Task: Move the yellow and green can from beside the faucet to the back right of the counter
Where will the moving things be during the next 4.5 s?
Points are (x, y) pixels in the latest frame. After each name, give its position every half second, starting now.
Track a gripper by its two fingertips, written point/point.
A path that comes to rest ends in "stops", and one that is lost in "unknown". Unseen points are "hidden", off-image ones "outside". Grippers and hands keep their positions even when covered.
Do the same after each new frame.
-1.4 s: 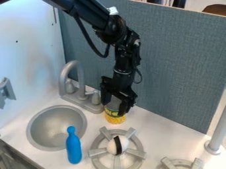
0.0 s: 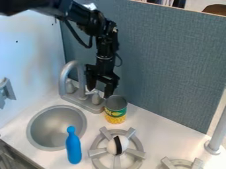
yellow and green can: (115, 110) (115, 110) (115, 110) (116, 110) (123, 111) (148, 117) (180, 130) (185, 131) stops
black robot gripper: (90, 90)/(106, 98) (94, 95)/(110, 102) (103, 100)/(119, 108) (105, 98)/(121, 107) (112, 101)/(129, 109) (134, 110)/(151, 118) (162, 125)/(180, 135) (163, 123)/(182, 134) (148, 121)/(166, 133) (132, 119)/(149, 133)

